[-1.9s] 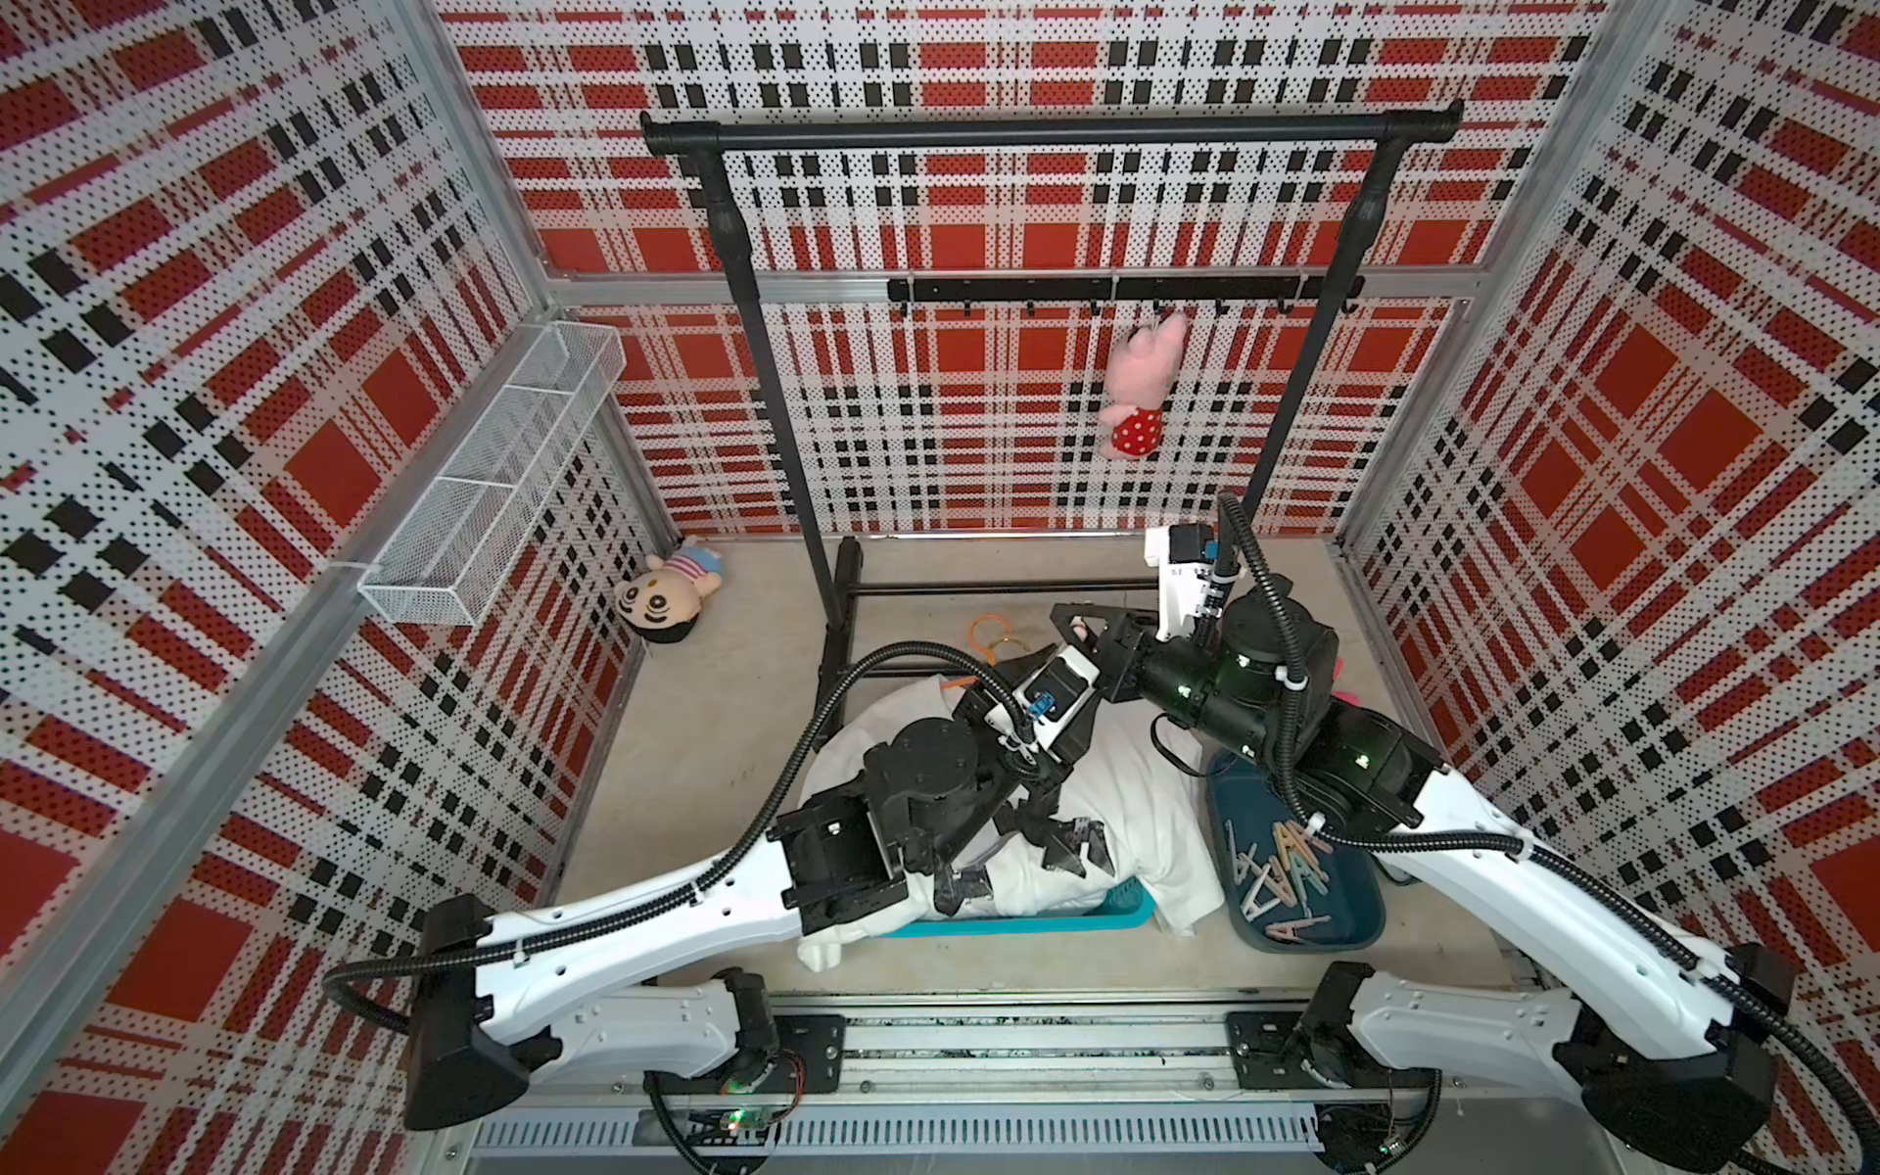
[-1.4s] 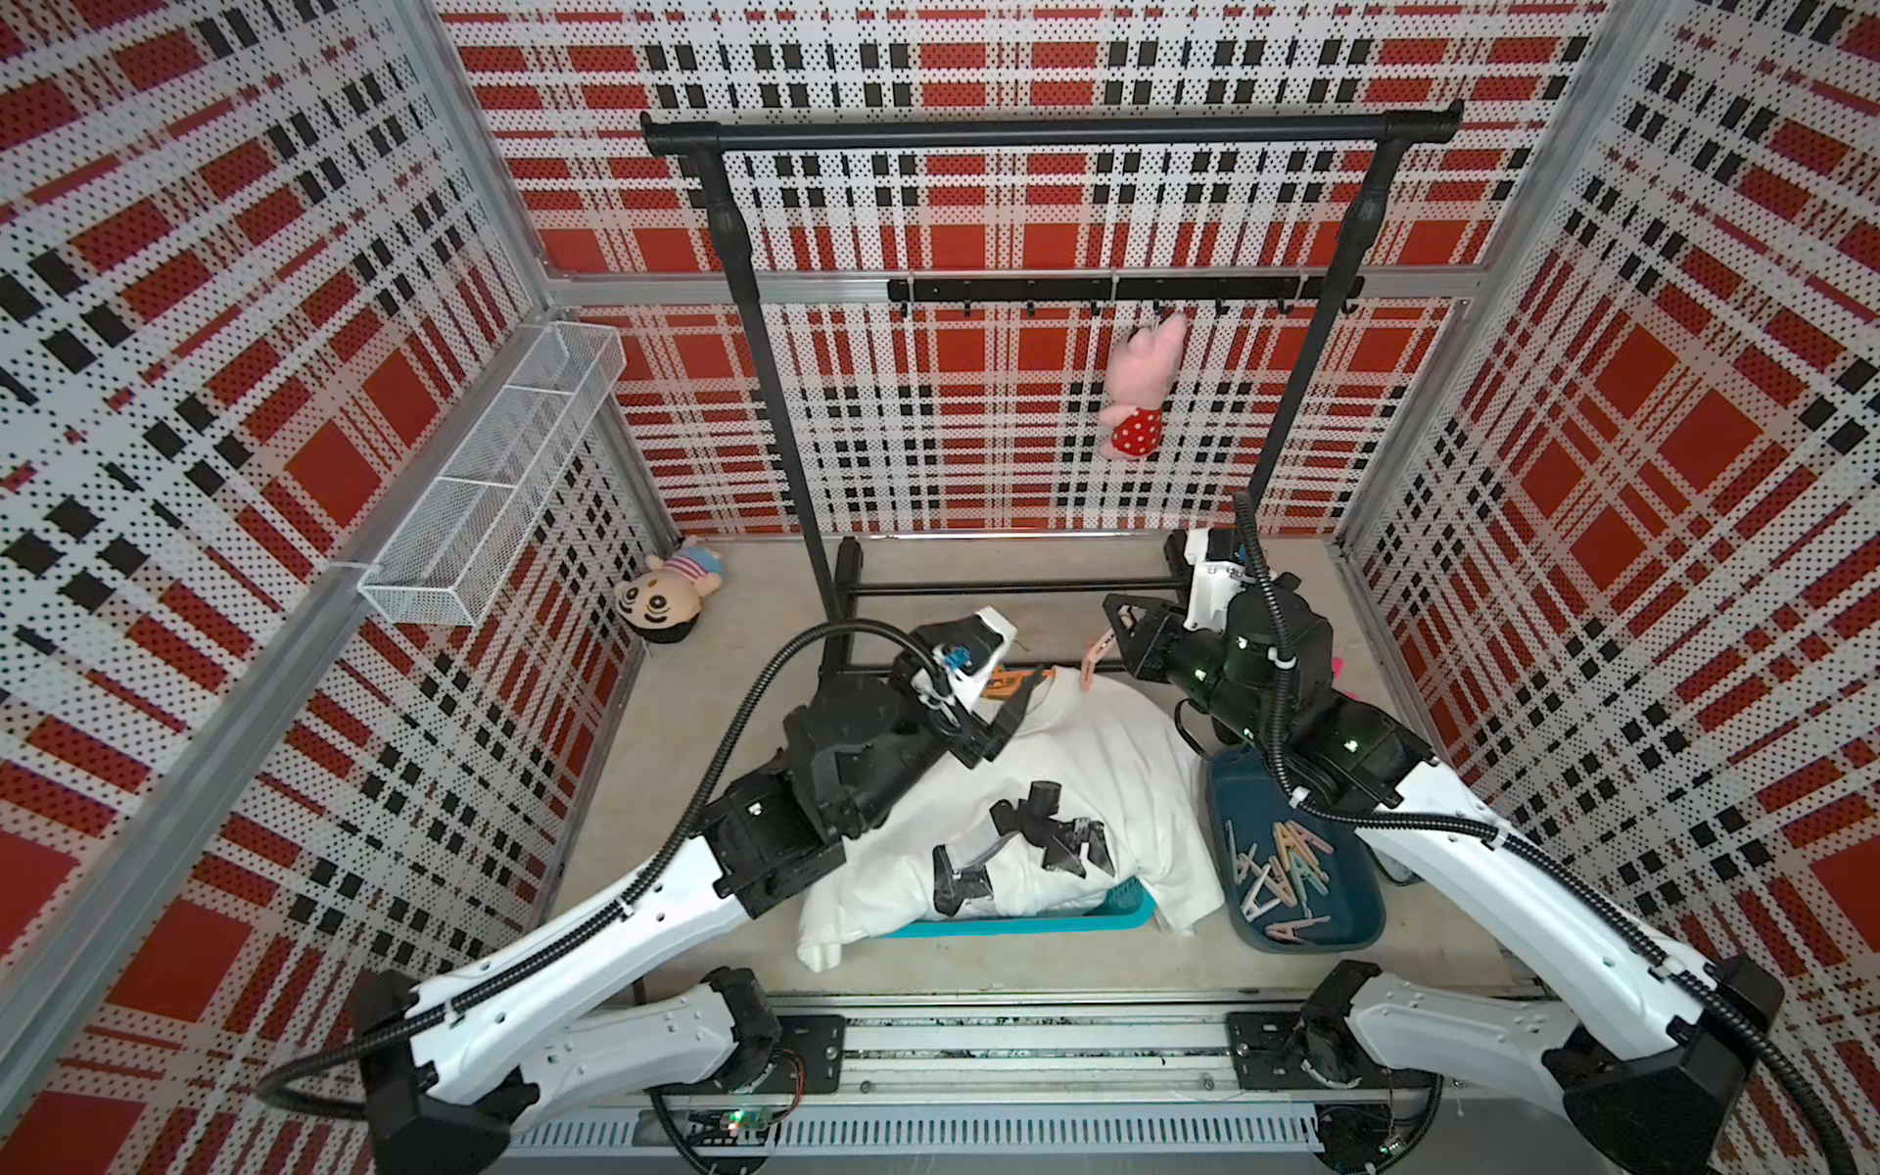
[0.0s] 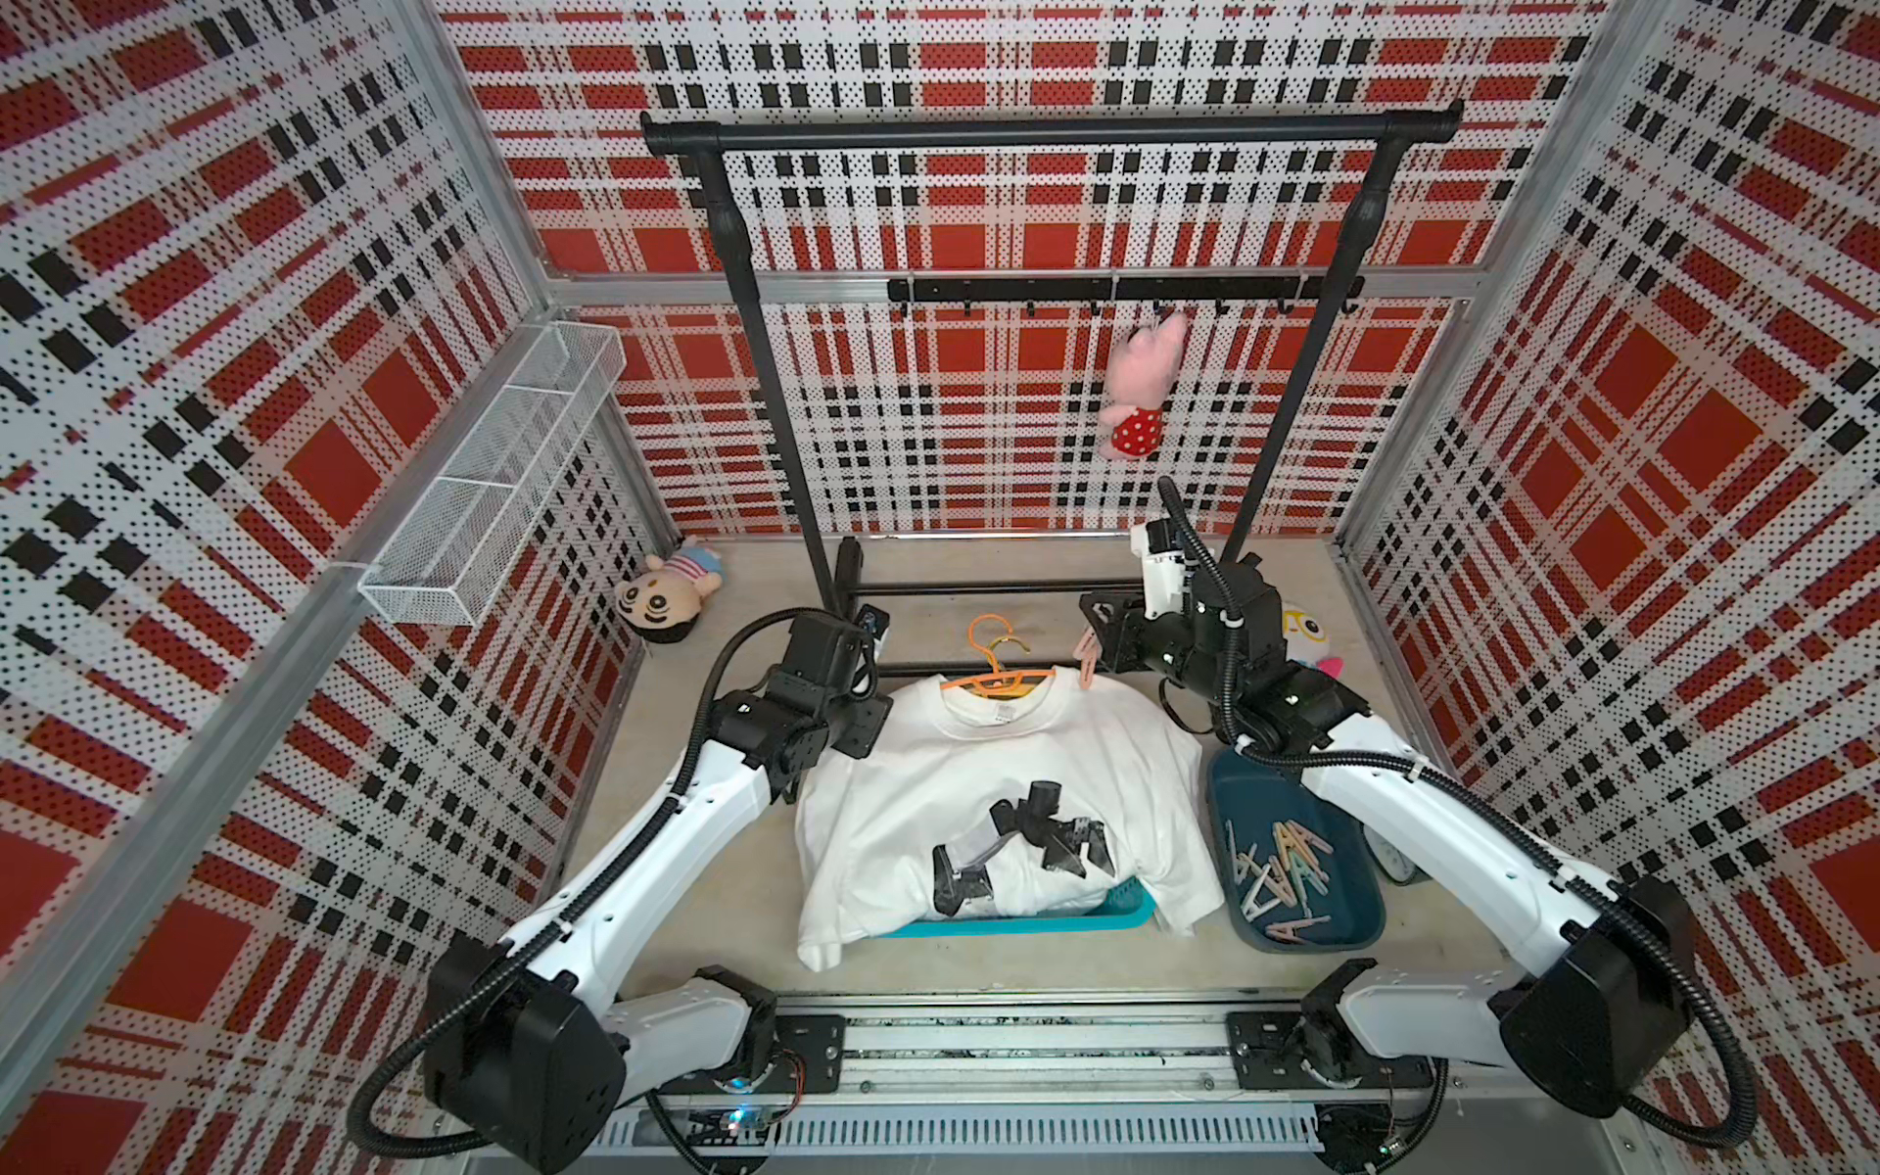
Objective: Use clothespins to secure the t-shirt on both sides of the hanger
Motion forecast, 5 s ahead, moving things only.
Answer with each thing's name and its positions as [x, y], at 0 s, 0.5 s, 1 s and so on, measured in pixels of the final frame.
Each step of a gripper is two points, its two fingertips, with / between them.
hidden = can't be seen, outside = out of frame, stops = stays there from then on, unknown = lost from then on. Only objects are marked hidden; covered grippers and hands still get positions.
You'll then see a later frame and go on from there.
orange hanger: [996, 673] [996, 673] [996, 673] [996, 673] [996, 673] [996, 673] [1007, 668] [1035, 657] [1073, 668] [1119, 695] [1110, 684]
pink clothespin: [1087, 643] [1079, 641] [1057, 643] [1048, 647] [1043, 647] [1043, 642] [1053, 613] [1079, 544] [1064, 550] [1022, 604] [1010, 632]
pink clothespin: [1087, 670] [1087, 670] [1087, 670] [1087, 670] [1087, 670] [1087, 670] [1101, 670] [1135, 672] [1175, 701] [1219, 749] [1207, 734]
robot's left gripper: [832, 689]/[878, 713] [852, 700]/[890, 722] [860, 697]/[888, 715] [870, 697]/[895, 717] [876, 699]/[897, 720] [885, 706]/[895, 719] [884, 705]/[889, 711] [905, 675]/[908, 682] [965, 657]/[967, 665] [996, 662]/[997, 668] [986, 657]/[986, 663]
robot's right gripper: [1083, 600]/[1090, 598] [1070, 596]/[1077, 594] [1044, 605]/[1050, 603] [1033, 611]/[1039, 608] [1029, 613]/[1035, 610] [1030, 607]/[1036, 604] [1034, 597]/[1041, 594] [1068, 524]/[1076, 521] [1028, 489]/[1035, 484] [996, 564]/[1002, 558] [993, 586]/[1001, 581]

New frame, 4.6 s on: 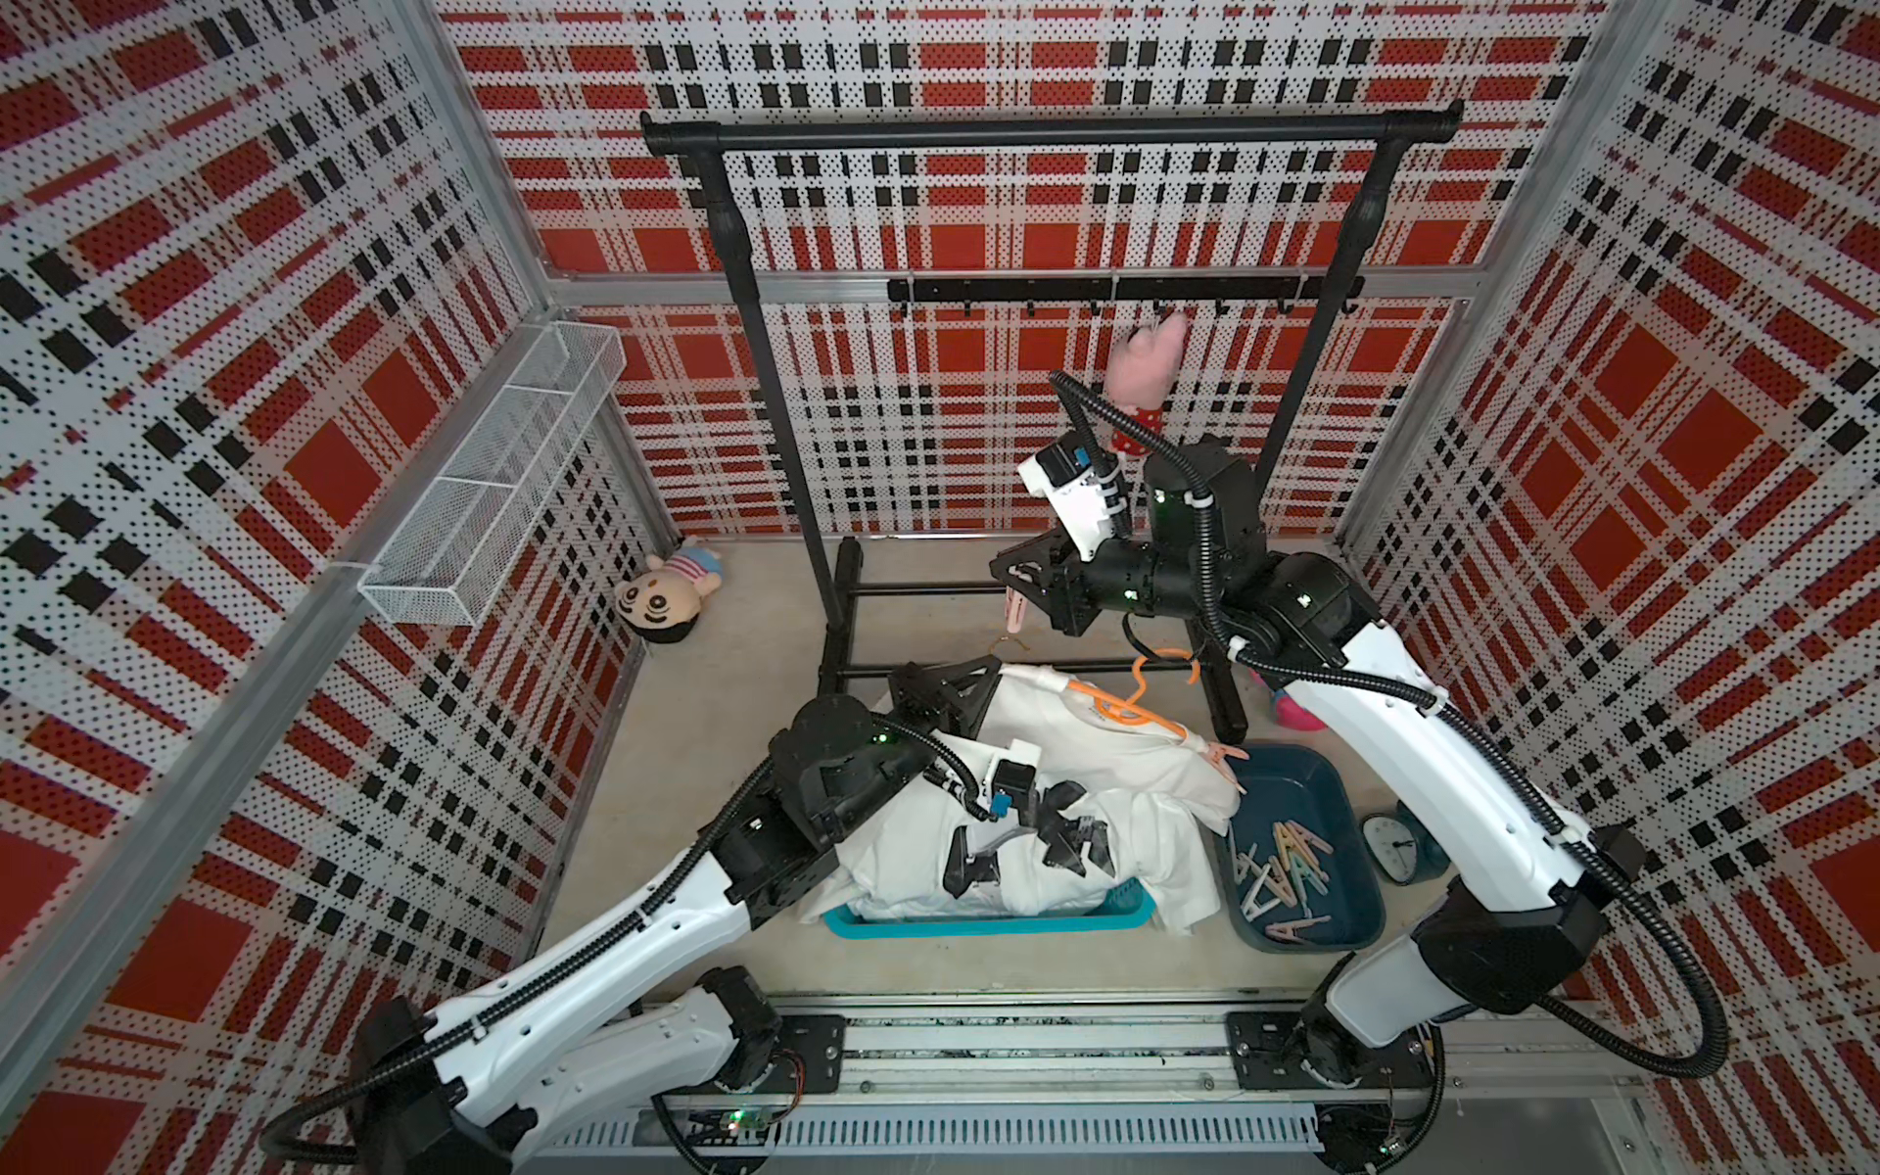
orange hanger: [1125, 699] [1110, 684] [1108, 679] [1108, 680] [1110, 690] [1112, 699] [1113, 708] [1108, 694] [1094, 671] [1084, 661] [1069, 651]
pink clothespin: [1016, 611] [1010, 632] [1007, 634] [1002, 651] [1003, 661] [1004, 672] [1005, 681] [996, 673] [988, 651] [978, 642] [965, 637]
robot's left gripper: [996, 661]/[997, 668] [986, 657]/[986, 663] [984, 653]/[984, 659] [983, 653]/[983, 660] [988, 661]/[988, 668] [986, 663]/[987, 671] [992, 668]/[993, 676] [985, 650]/[986, 657] [969, 650]/[970, 657] [957, 649]/[958, 655] [943, 645]/[945, 651]
robot's right gripper: [996, 566]/[1002, 561] [992, 584]/[999, 580] [992, 586]/[1000, 582] [985, 609]/[992, 605] [990, 624]/[998, 620] [986, 634]/[993, 629] [988, 638]/[997, 632] [970, 644]/[1019, 612] [982, 596]/[1051, 558] [1150, 608]/[1222, 598] [1088, 622]/[1149, 613]

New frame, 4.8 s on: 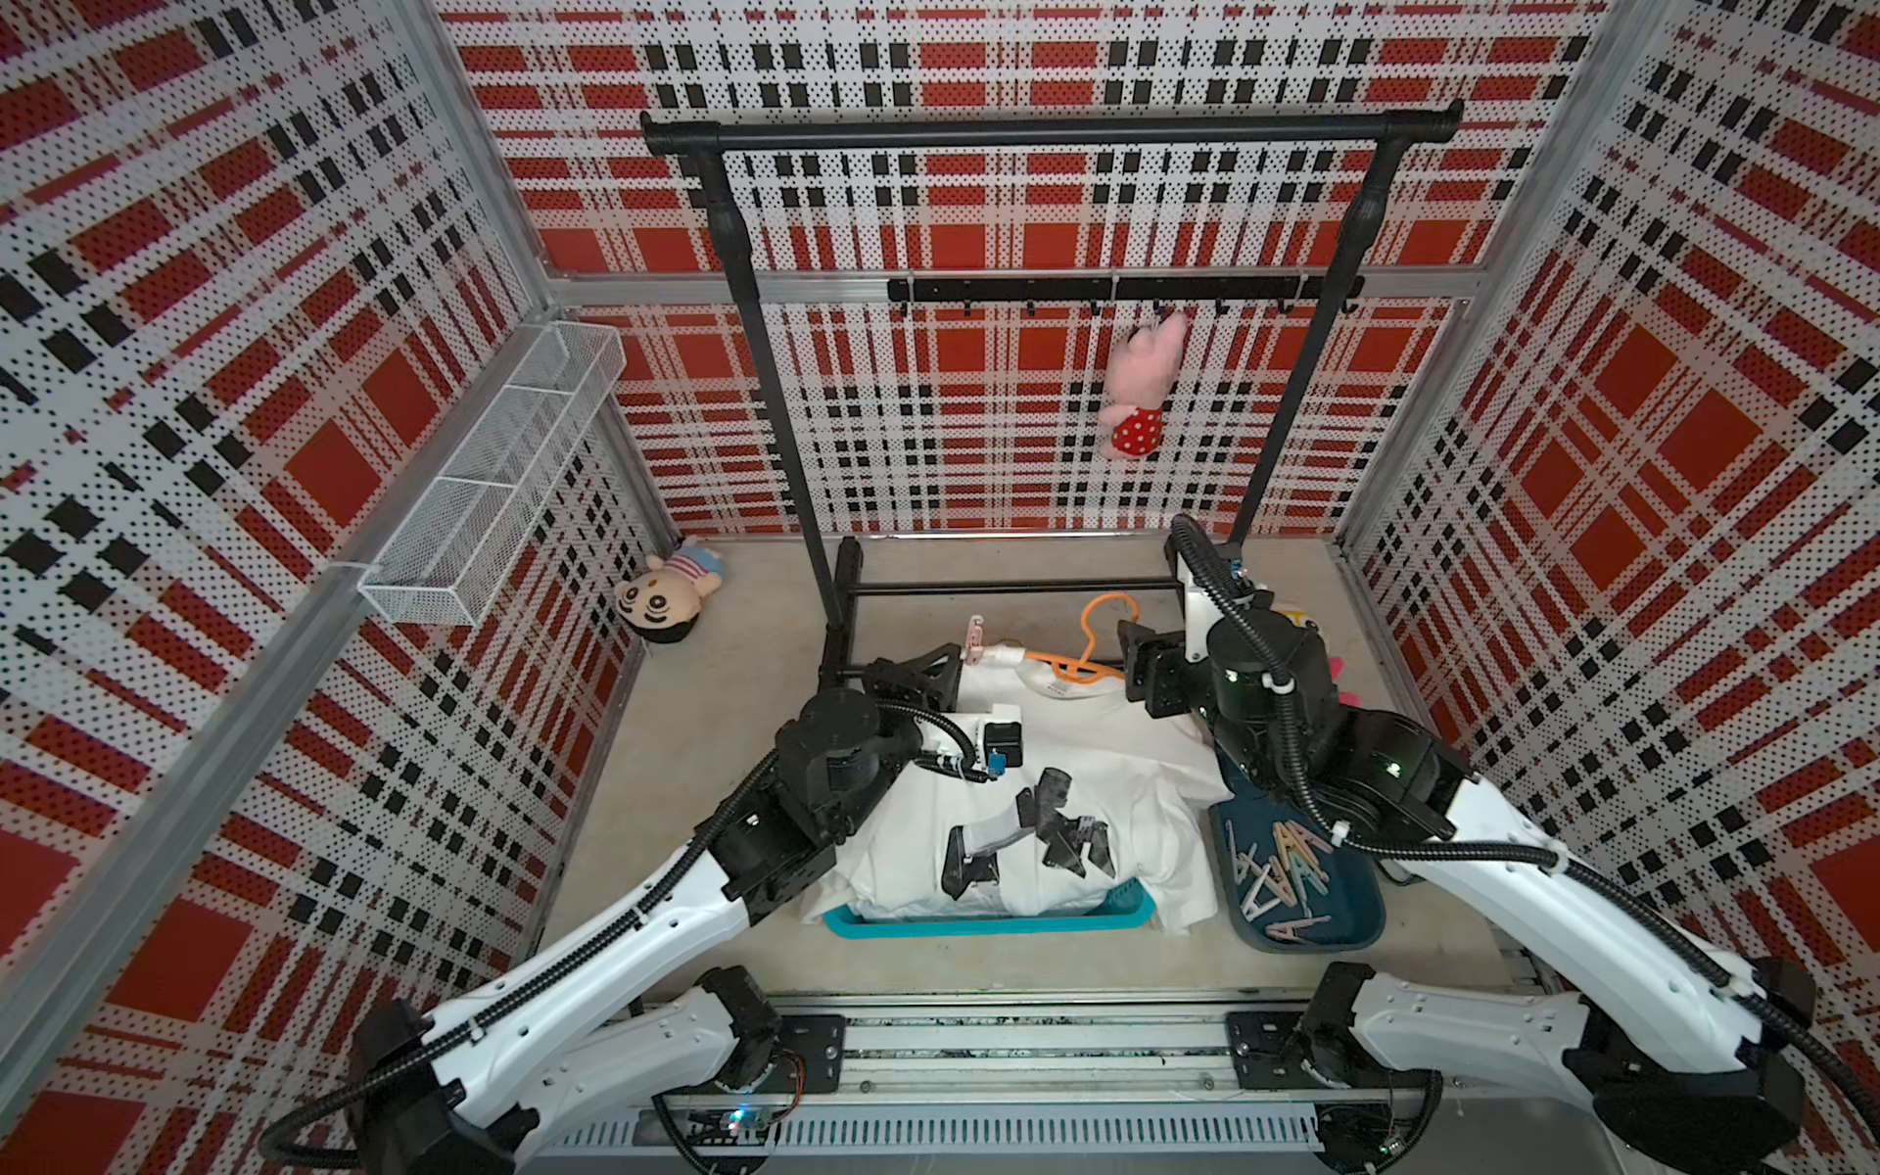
white printed t-shirt: [1022, 793] [1020, 790] [1018, 785] [1017, 782] [1019, 784] [1019, 783] [1021, 778] [1026, 770] [1028, 764] [1030, 749] [1030, 725]
orange hanger: [1078, 655] [1056, 644] [1061, 639] [1068, 635] [1077, 637] [1076, 634] [1072, 628] [1070, 616] [1064, 603] [1062, 586] [1064, 539]
pink clothespin: [972, 637] [953, 637] [960, 628] [969, 622] [983, 631] [980, 634] [971, 642] [964, 650] [950, 644] [942, 624] [921, 583]
pink clothespin: hidden hidden hidden hidden hidden hidden hidden hidden hidden [1190, 576] [1203, 534]
robot's left gripper: [951, 647]/[953, 653] [936, 649]/[938, 655] [940, 647]/[942, 659] [923, 617]/[951, 679] [900, 575]/[962, 661] [921, 634]/[958, 696] [932, 668]/[948, 693] [928, 680]/[936, 693] [916, 667]/[925, 680] [910, 652]/[919, 664] [892, 617]/[902, 631]
robot's right gripper: [1119, 626]/[1186, 616] [1093, 588]/[1138, 584] [1113, 592]/[1117, 591] [1131, 582]/[1135, 582] [1144, 586]/[1148, 585] [1144, 577]/[1148, 576] [1132, 574]/[1137, 572] [1125, 560]/[1129, 559] [1122, 538]/[1165, 518] [1189, 528]/[1252, 498] [1300, 537]/[1376, 515]

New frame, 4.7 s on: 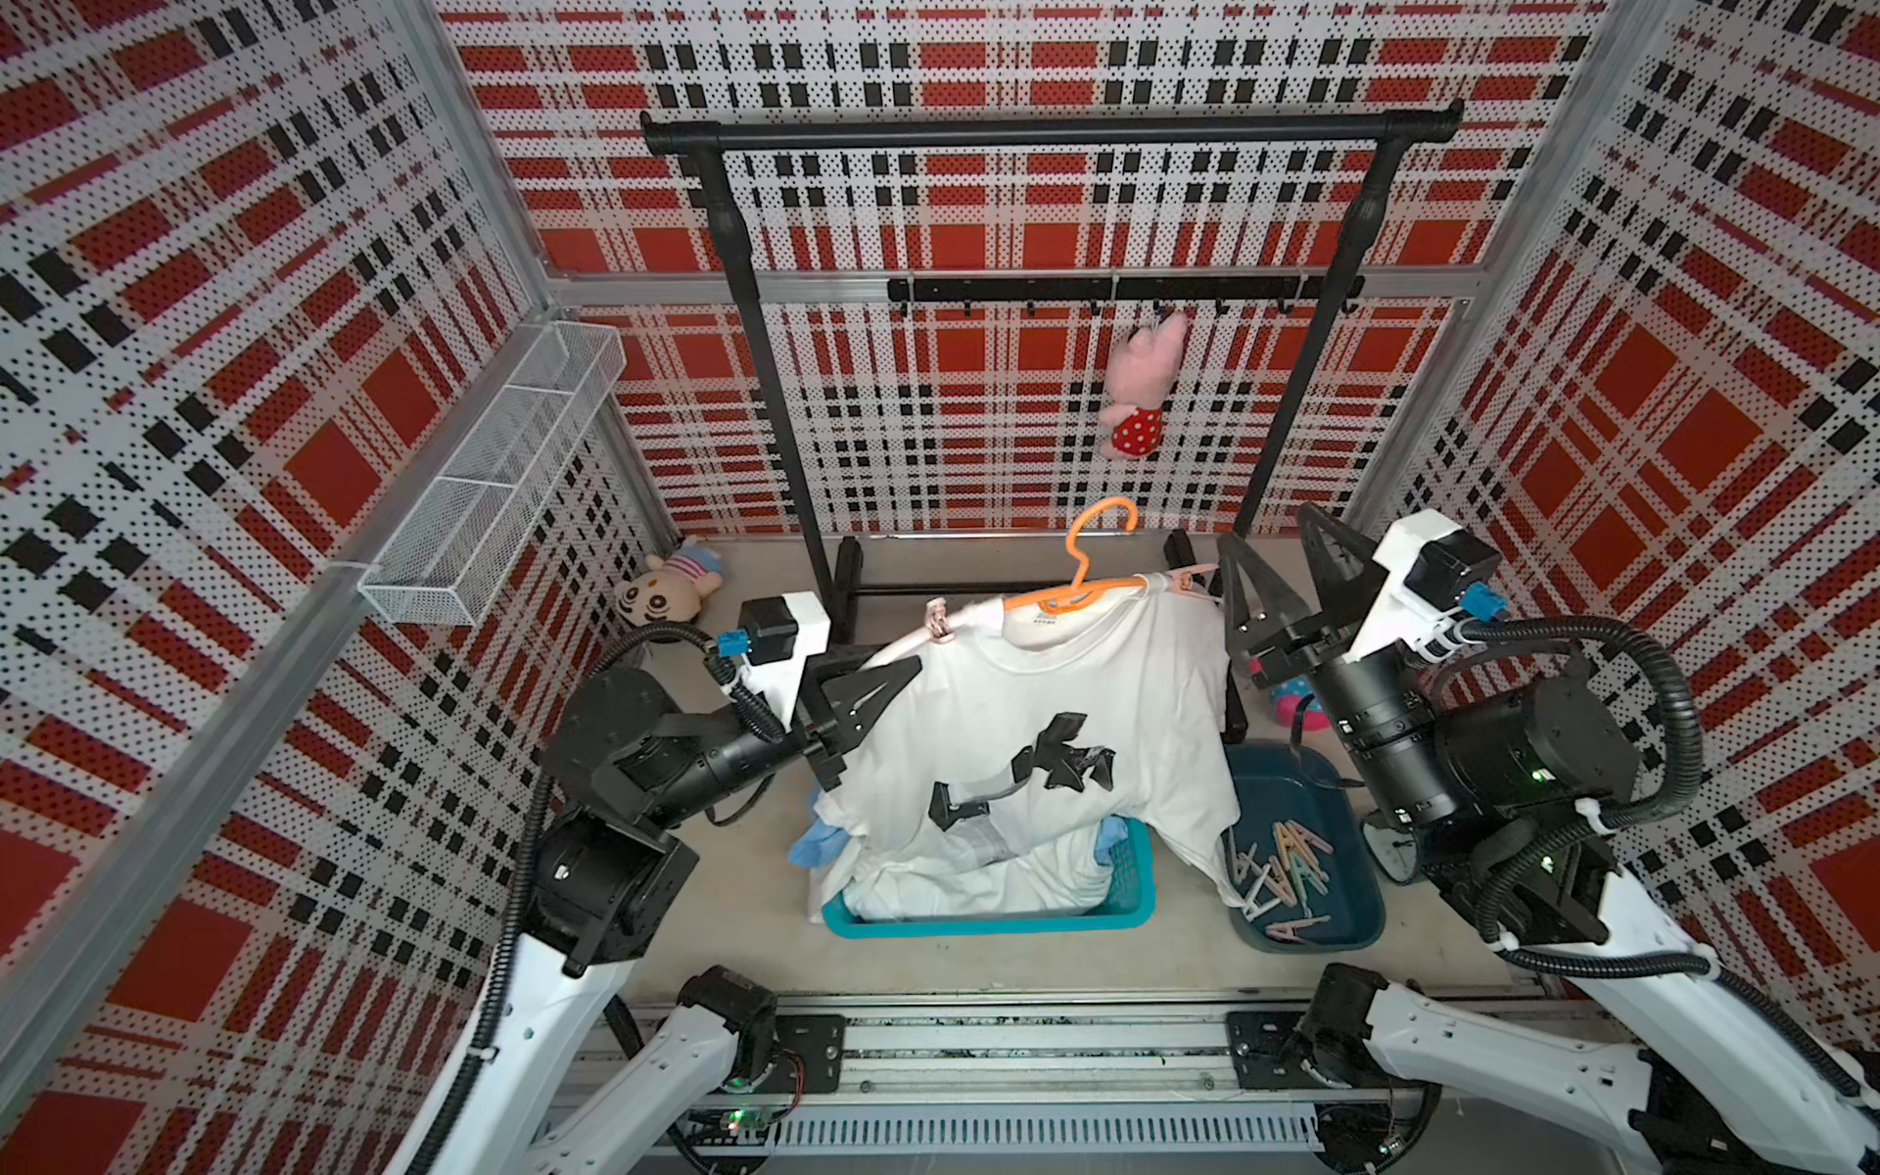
white printed t-shirt: [1031, 743] [1029, 713] [1033, 665] [1029, 611] [1011, 596] [994, 564] [992, 498] [1001, 466] [960, 448] [898, 417] [862, 410]
orange hanger: [1061, 579] [1066, 513] [1059, 419] [1048, 302] [1035, 275] [994, 248] [988, 233] [1005, 256] [957, 251] [874, 209] [818, 189]
pink clothespin: [937, 617] [911, 561] [868, 493] [852, 378] [843, 336] [808, 343] [814, 348] [862, 346] [858, 321] [804, 281] [768, 258]
pink clothespin: [1190, 576] [1212, 506] [1238, 405] [1228, 289] [1199, 271] [1159, 220] [1152, 182] [1141, 214] [1043, 222] [938, 186] [878, 170]
robot's left gripper: [906, 643]/[915, 657] [884, 588]/[895, 603] [850, 523]/[861, 540] [829, 420]/[844, 434] [810, 385]/[825, 399] [806, 404]/[821, 416] [783, 402]/[799, 413] [868, 424]/[881, 433] [867, 384]/[882, 386] [800, 359]/[817, 358] [759, 318]/[776, 315]
robot's right gripper: [1228, 536]/[1300, 510] [1317, 541]/[1397, 518] [1216, 610]/[1302, 567] [1100, 692]/[1172, 630] [999, 759]/[1051, 690] [994, 695]/[995, 694] [1044, 557]/[1046, 555] [1053, 475]/[1056, 474] [1003, 412]/[1005, 411] [944, 415]/[946, 415] [903, 430]/[905, 430]

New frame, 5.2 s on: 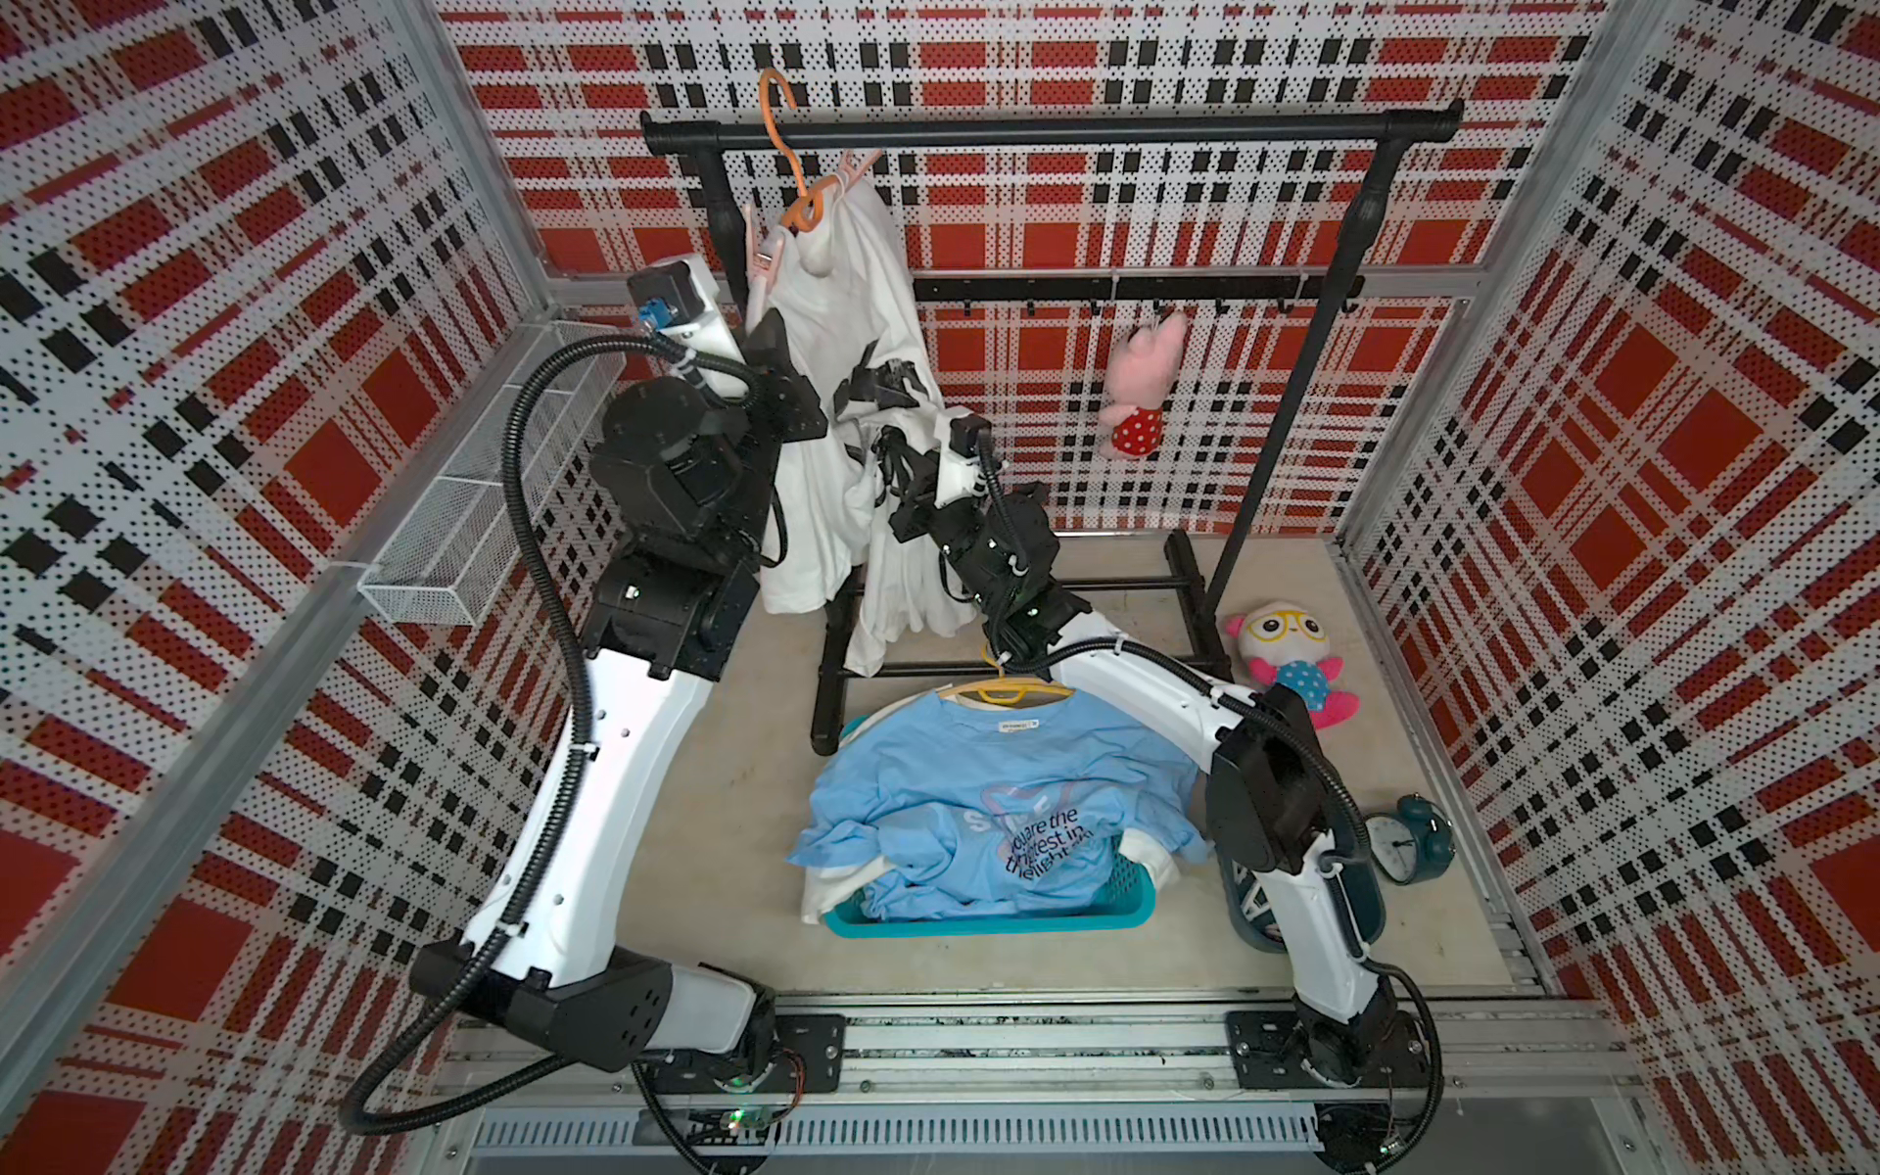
white printed t-shirt: [849, 414] [852, 426] [846, 466] [834, 475] [828, 470] [814, 470] stops
orange hanger: [799, 188] [799, 206] [785, 220] stops
pink clothespin: [758, 253] [761, 264] [752, 286] [739, 290] [730, 288] stops
pink clothespin: [855, 167] [840, 182] [823, 190] [815, 199] [823, 194] stops
robot's left gripper: [758, 320]/[775, 317] [755, 337]/[772, 335] [749, 355]/[766, 353] [737, 366]/[761, 362] [664, 374]/[766, 364] [749, 436]/[838, 454] [993, 625]/[1050, 685] [940, 645]/[985, 664] [923, 648]/[966, 661] stops
robot's right gripper: [895, 437]/[897, 436] [887, 458]/[889, 457] [856, 518]/[909, 497] [916, 519]/[981, 498] [961, 544]/[1028, 522] [1098, 564]/[1176, 573] [1230, 635]/[1291, 664] [1251, 785]/[1286, 816] [1262, 863]/[1279, 882] [1258, 869]/[1273, 886] [1264, 878]/[1268, 882]

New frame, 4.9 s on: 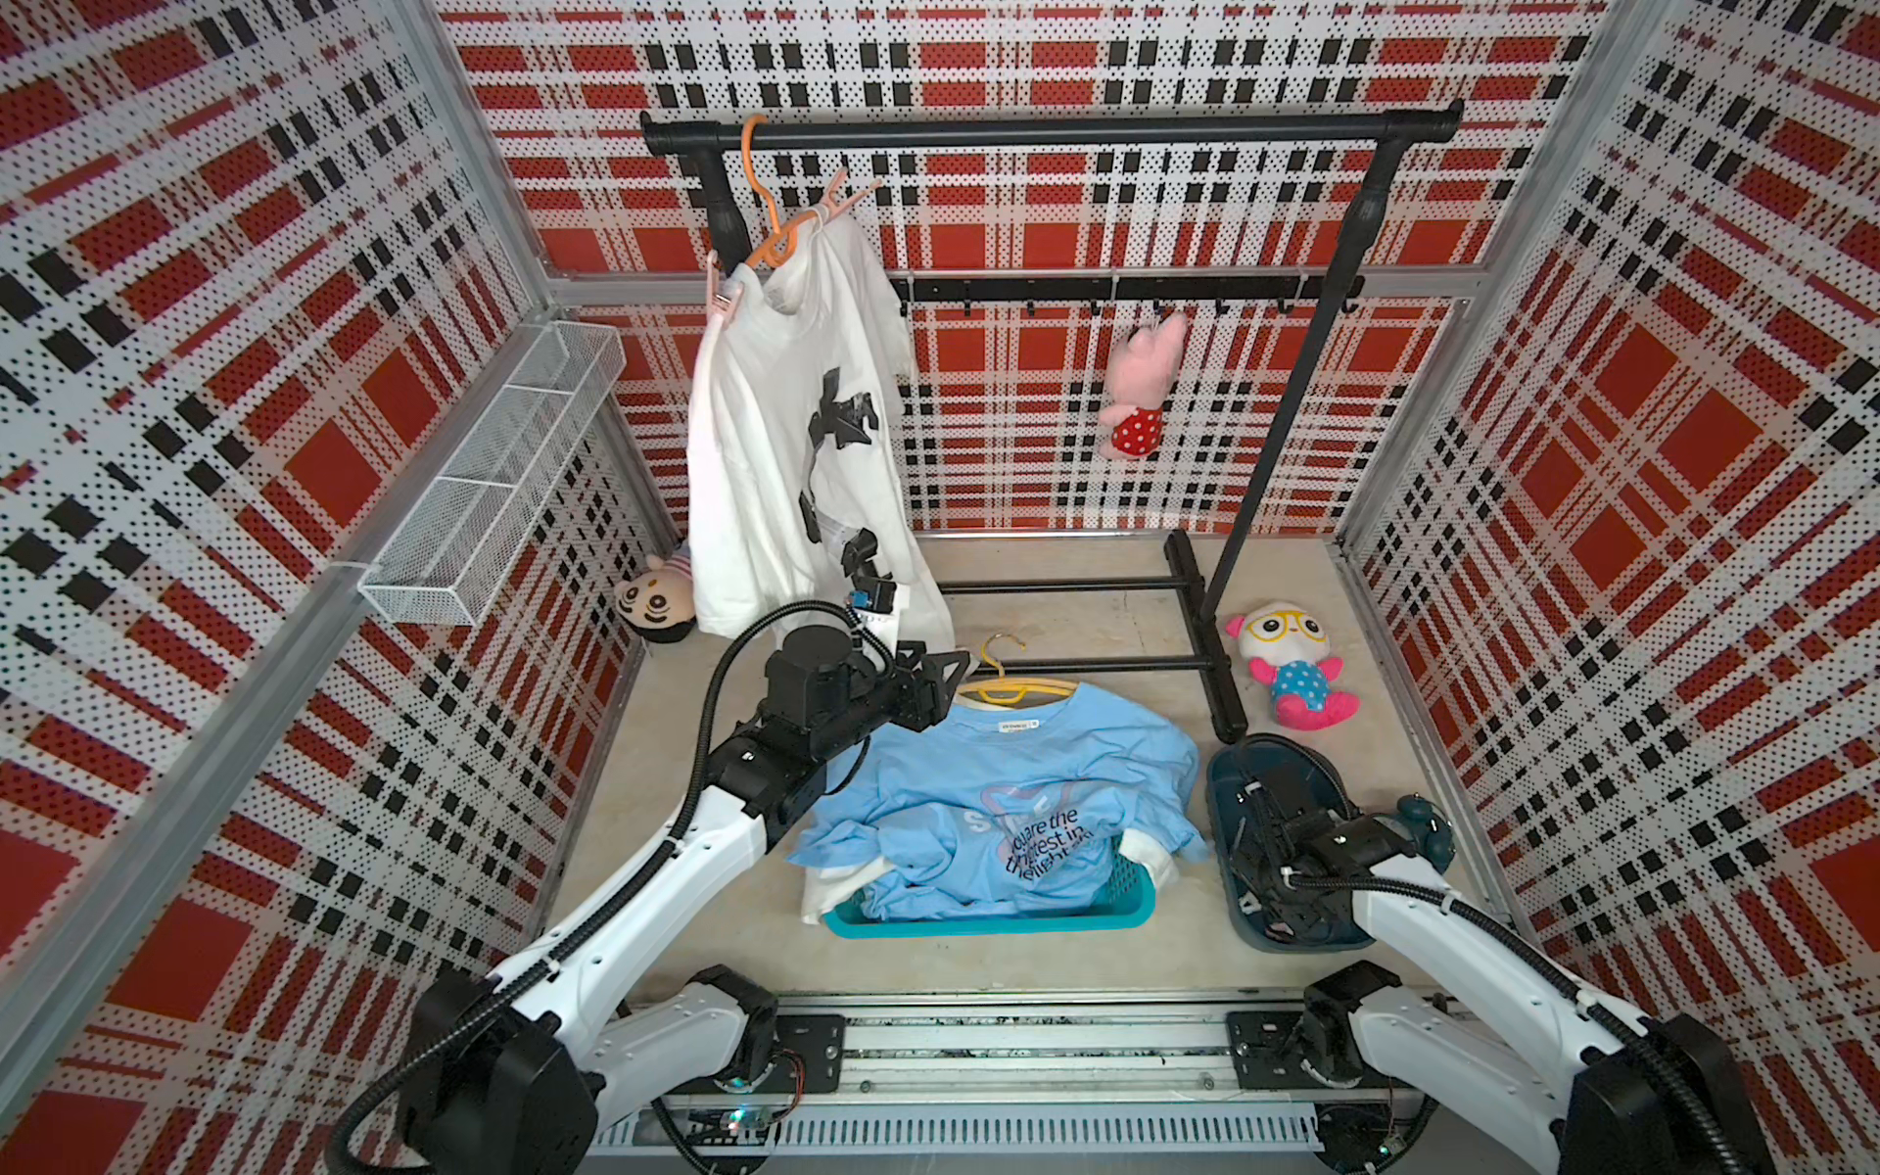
white clothespin: [1254, 896] [1261, 871] [1264, 821] [1238, 680] [1167, 612] [1147, 618] [1133, 616] [1093, 634] hidden hidden hidden
robot's left gripper: [924, 647]/[967, 659] [924, 645]/[966, 657] [950, 648]/[1000, 674] [1056, 667]/[1104, 716] [1112, 657]/[1156, 704] [1121, 648]/[1154, 681] [1132, 654]/[1146, 668] [1101, 661]/[1111, 670] [1037, 628]/[1048, 639] [1069, 647]/[1080, 658] [1071, 632]/[1083, 642]
robot's right gripper: [1262, 878]/[1268, 885] [1277, 849]/[1280, 852] [1293, 783]/[1296, 785] [1251, 644]/[1254, 645] [1157, 622]/[1160, 621] [1143, 631]/[1146, 631] [1120, 633]/[1123, 632] [1101, 628]/[1133, 616] [1100, 621]/[1147, 611] [1083, 639]/[1119, 620] [1071, 635]/[1101, 618]

